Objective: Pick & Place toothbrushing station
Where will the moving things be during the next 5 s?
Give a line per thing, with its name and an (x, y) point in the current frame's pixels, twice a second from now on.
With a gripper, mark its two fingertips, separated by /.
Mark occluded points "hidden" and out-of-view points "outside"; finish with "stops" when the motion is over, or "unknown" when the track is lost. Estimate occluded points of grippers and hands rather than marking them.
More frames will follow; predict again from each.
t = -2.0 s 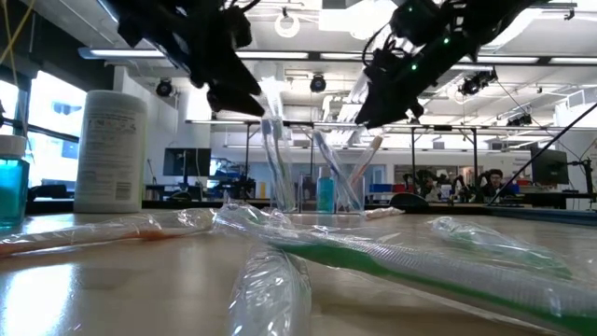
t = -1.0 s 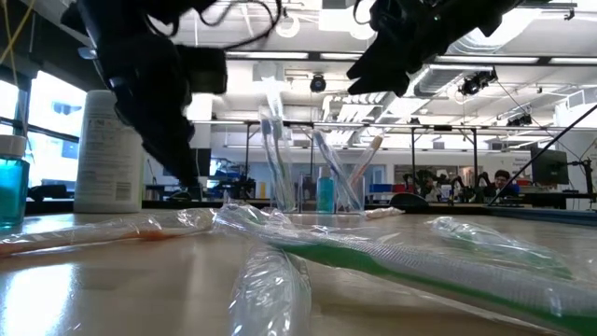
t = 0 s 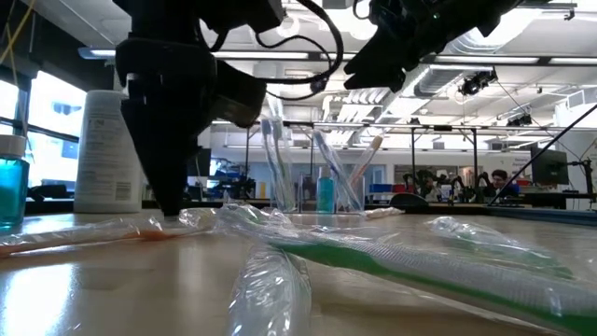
wrapped orange toothbrush: (104, 231) (108, 229) (136, 191) (184, 122) (242, 51) (280, 96) (285, 118) (285, 131) (285, 143) (287, 153) (288, 162)
robot's left gripper: (168, 216)/(168, 211) (159, 232)/(158, 231) (174, 209)/(174, 209) (202, 119)/(202, 119) (263, 33)/(263, 33) (281, 83)/(281, 83) (287, 98)/(287, 98) (287, 110)/(287, 110) (287, 113)/(287, 113) (291, 138)/(291, 138) (290, 144)/(290, 144)
robot's right gripper: (345, 72)/(346, 86) (346, 68)/(346, 83) (348, 70)/(349, 85) (370, 88)/(371, 95) (413, 84)/(413, 84) (421, 74)/(421, 75) (424, 54)/(424, 54) stops

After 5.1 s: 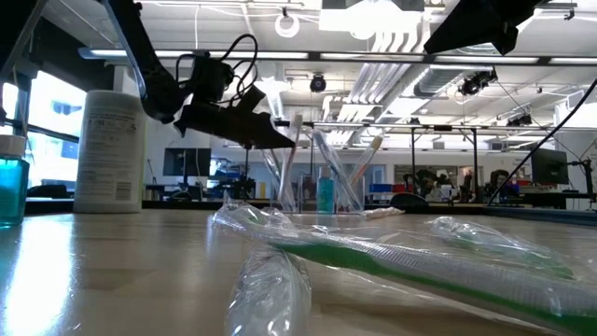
wrapped orange toothbrush: (288, 163) (294, 171) stops
robot's left gripper: (290, 144)/(291, 144) (287, 144)/(293, 143) (285, 122)/(291, 120) (248, 96)/(248, 92) (114, 74)/(132, 73) (15, 96)/(37, 103) (16, 99)/(39, 103) (23, 102)/(43, 107) (0, 92)/(24, 99) (24, 87)/(52, 86) outside/(34, 86)

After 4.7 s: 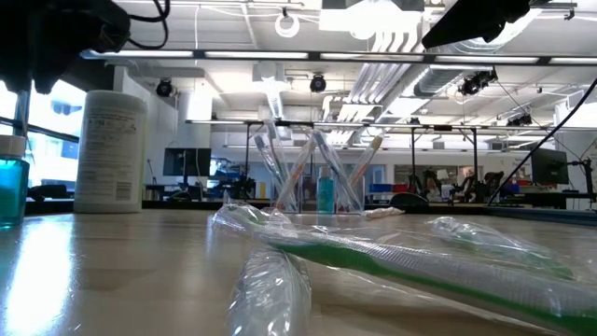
robot's left gripper: (14, 85)/(44, 88) outside/(34, 86) outside/(26, 99) outside/(12, 128) outside/(30, 134) (2, 134)/(30, 136) (22, 137)/(28, 136) (11, 152)/outside (27, 164)/(7, 162) (40, 168)/(16, 168) (34, 174)/(7, 175)

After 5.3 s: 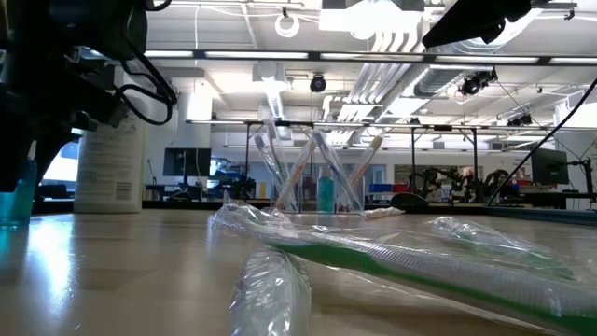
small blue mouthwash bottle: (16, 183) (21, 177) (122, 97) (244, 100) (261, 93) (278, 85) (291, 79) hidden hidden hidden hidden
robot's left gripper: (29, 180)/(7, 182) (28, 175)/(17, 175) (130, 101)/(125, 98) (245, 106)/(242, 104) (292, 136)/(289, 136) (290, 134)/(288, 133) (287, 66)/(276, 63) outside outside outside outside
robot's right gripper: (423, 47)/(423, 47) (423, 46)/(423, 47) (425, 43)/(425, 43) (445, 22)/(445, 23) (456, 12)/(456, 12) (456, 18)/(456, 19) (466, 23)/(465, 24) outside outside outside outside

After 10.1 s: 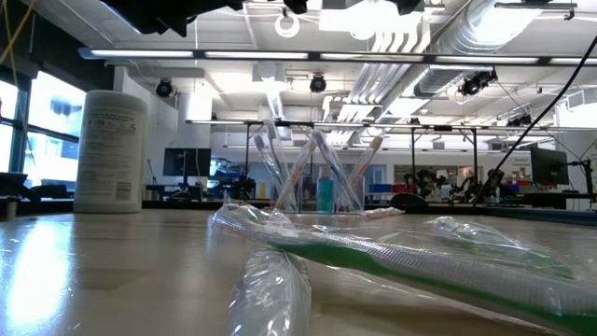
small blue mouthwash bottle: hidden hidden hidden hidden hidden (329, 24) (331, 26) (333, 28) (344, 42) (358, 59) (367, 69)
robot's left gripper: outside outside outside (333, 24)/(331, 21) (336, 18)/(334, 14) (337, 18)/(334, 14) (342, 22)/(340, 18) (342, 23)/(340, 19) (339, 40)/(333, 32) (299, 93)/(287, 90) (270, 101)/(261, 102)
robot's right gripper: outside outside outside/(337, 17) outside outside outside outside outside outside/(317, 3) (361, 41)/(362, 44) (336, 42)/(337, 48)

